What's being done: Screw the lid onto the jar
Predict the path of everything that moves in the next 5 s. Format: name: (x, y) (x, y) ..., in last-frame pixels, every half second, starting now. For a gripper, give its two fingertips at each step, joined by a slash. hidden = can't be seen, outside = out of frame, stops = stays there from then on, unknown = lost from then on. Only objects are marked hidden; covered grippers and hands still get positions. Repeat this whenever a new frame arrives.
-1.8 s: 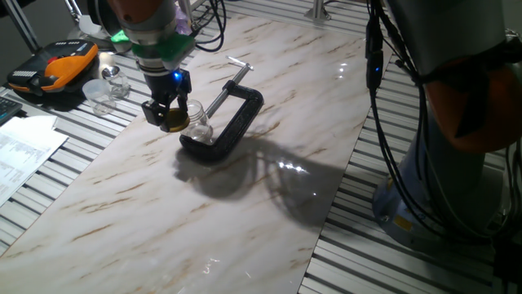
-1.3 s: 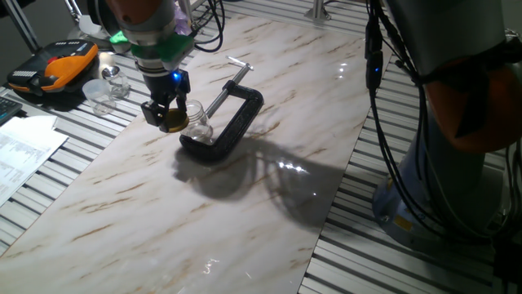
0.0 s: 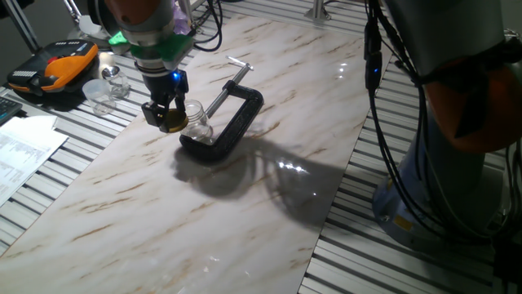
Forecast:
gold jar lid: (174, 121) (174, 121) (174, 121) (174, 121) (174, 121) (174, 121) (174, 121) (175, 118) (178, 114) (181, 108) (185, 104)
gripper: (165, 128)/(180, 110) (164, 128)/(180, 110) (165, 128)/(180, 111) (165, 128)/(179, 110) (165, 128)/(179, 110) (165, 128)/(180, 110) (165, 129)/(179, 110) (166, 128)/(179, 109) (169, 122)/(182, 104) (174, 112)/(186, 95) (176, 109)/(189, 92)

